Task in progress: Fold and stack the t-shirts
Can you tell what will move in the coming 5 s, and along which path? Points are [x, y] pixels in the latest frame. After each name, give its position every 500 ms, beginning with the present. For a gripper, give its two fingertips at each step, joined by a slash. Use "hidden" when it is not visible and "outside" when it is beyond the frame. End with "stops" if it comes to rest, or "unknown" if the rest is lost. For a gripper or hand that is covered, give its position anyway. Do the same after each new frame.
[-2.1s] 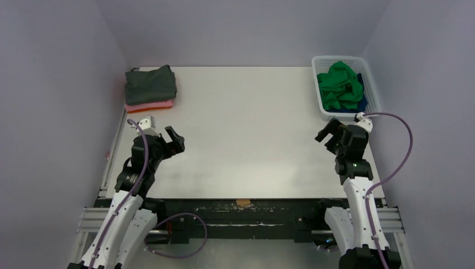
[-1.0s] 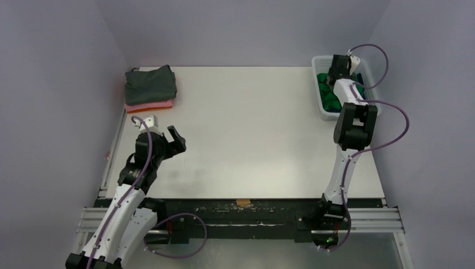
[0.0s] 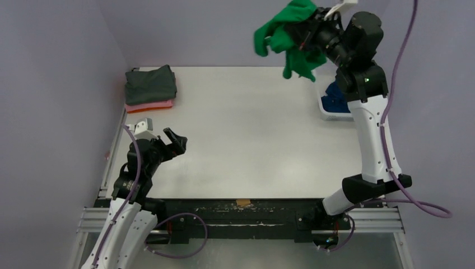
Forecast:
green t-shirt: [292, 39] [246, 132] [253, 154] [253, 155] [252, 155] [247, 157] [245, 146] [244, 133] [241, 136] [239, 138] [238, 140]
robot's left gripper: [167, 145]/[185, 138] [167, 157]/[184, 148] [186, 169]/[202, 160] [215, 156]/[227, 152] [227, 151]/[227, 151] [213, 151]/[213, 151] [205, 148]/[205, 148] [156, 120]/[156, 120] [131, 120]/[131, 120] [165, 126]/[165, 126] [173, 106]/[177, 104]
robot's right gripper: [292, 26]/[292, 26] [272, 114]/[280, 113] [280, 135]/[298, 138] [265, 160]/[280, 161] [264, 164]/[278, 165] [271, 161]/[285, 163] [273, 146]/[273, 146] [321, 101]/[321, 101] [342, 89]/[342, 89] [299, 107]/[299, 107] [281, 106]/[283, 106]

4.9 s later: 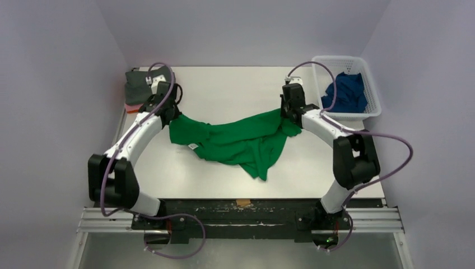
green t-shirt: [237, 140] [239, 140] [238, 137] [237, 137] [237, 137] [236, 137] [233, 142] [229, 146] [228, 146] [231, 144] [250, 133]
robot's left gripper: [171, 115]/[171, 115] [182, 112]/[203, 107] [249, 168]/[266, 173] [259, 172]/[273, 175] [261, 172]/[266, 173] [251, 172]/[251, 172] [207, 153]/[207, 153] [174, 160]/[174, 160] [174, 162]/[174, 162] [173, 159]/[173, 159] [175, 125]/[175, 125]
robot's right gripper: [286, 111]/[286, 111] [281, 102]/[301, 106] [303, 127]/[323, 137] [309, 126]/[329, 138] [310, 127]/[329, 139] [310, 127]/[329, 138] [292, 140]/[309, 146] [288, 145]/[303, 151] [279, 137]/[291, 141] [283, 137]/[283, 137] [305, 101]/[305, 101]

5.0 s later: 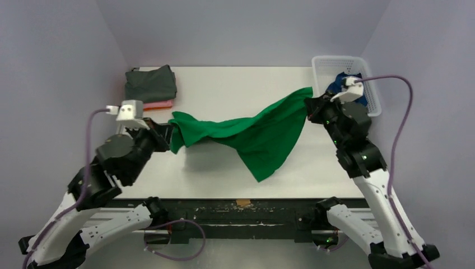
green t-shirt: [251, 133] [206, 157] [241, 160] [245, 154] [244, 154] [247, 147] [250, 140] [249, 133] [248, 129] stops
robot's left gripper: [173, 123]/[173, 123] [84, 128]/[84, 128] [153, 56]/[153, 56] [198, 86]/[216, 85] [192, 98]/[212, 95] [207, 146]/[226, 143] [225, 123]/[242, 117] [222, 108]/[239, 103] [202, 105]/[219, 100] [201, 104]/[214, 94] [199, 87]/[208, 74]
robot's right gripper: [307, 99]/[307, 99] [364, 96]/[364, 96] [337, 77]/[337, 77] [289, 100]/[302, 104] [285, 104]/[304, 110] [269, 137]/[287, 142] [272, 117]/[289, 124] [277, 115]/[293, 122] [259, 140]/[276, 142] [248, 145]/[265, 145] [258, 139]/[277, 140]

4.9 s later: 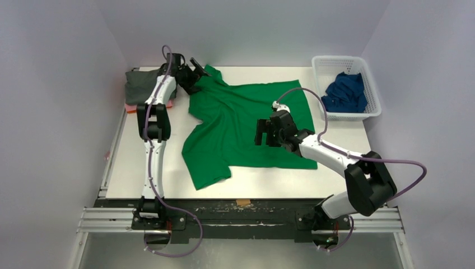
robot's left gripper: [200, 89]/[210, 76] [194, 81]/[204, 69] [201, 114]/[221, 110] [189, 187]/[203, 185] [195, 184]/[206, 182] [203, 179]/[203, 179] [200, 187]/[200, 187] [201, 188]/[201, 188] [200, 188]/[200, 188] [204, 194]/[204, 194] [214, 157]/[214, 157]
robot's right gripper: [256, 139]/[275, 140] [268, 134]/[288, 137] [290, 135]/[309, 144] [294, 138]/[313, 148] [294, 139]/[313, 148] [302, 142]/[318, 152] [304, 156]/[313, 162] [307, 160]/[313, 165] [314, 161]/[314, 161] [314, 169]/[314, 169] [310, 156]/[310, 156]

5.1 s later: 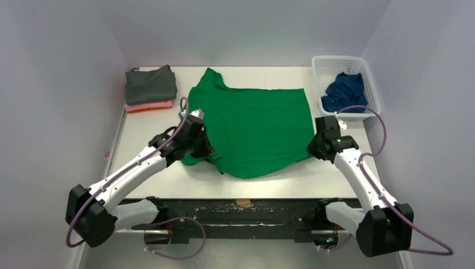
robot's left gripper: [213, 151]/[213, 151] [207, 126]/[207, 126] [195, 112]/[209, 106] [204, 125]/[222, 120] [214, 133]/[232, 127] [215, 105]/[232, 99] [202, 98]/[212, 98] [208, 110]/[212, 110] [212, 116]/[213, 116] [205, 113]/[205, 113] [203, 113]/[211, 113]
robot's right gripper: [310, 151]/[310, 151] [309, 130]/[309, 130] [306, 119]/[314, 124] [289, 124]/[305, 132] [284, 125]/[300, 132] stops

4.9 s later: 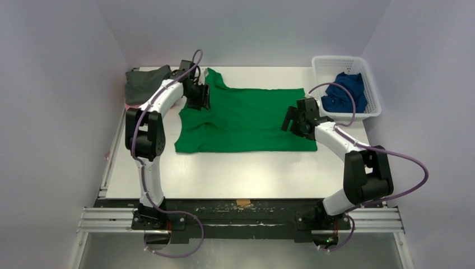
green t-shirt: [243, 118] [243, 118] [242, 118] [242, 117] [242, 117] [242, 117] [242, 117] [243, 121] [247, 139] [249, 154] [249, 156]
robot's left gripper: [202, 110]/[210, 110] [205, 122]/[210, 122] [204, 118]/[204, 118] [181, 115]/[196, 111] [200, 121]/[216, 115] [189, 109]/[205, 100] [196, 111]/[213, 103] [208, 133]/[225, 126] [211, 159]/[228, 152] [212, 178]/[230, 171] [197, 155]/[217, 147]
robot's right gripper: [285, 128]/[301, 134] [285, 130]/[301, 135] [285, 130]/[301, 136] [285, 131]/[302, 137] [285, 131]/[301, 137] [285, 131]/[302, 137] [280, 126]/[296, 131] [278, 129]/[292, 134] [284, 144]/[299, 151] [289, 158]/[305, 166] [297, 145]/[315, 155]

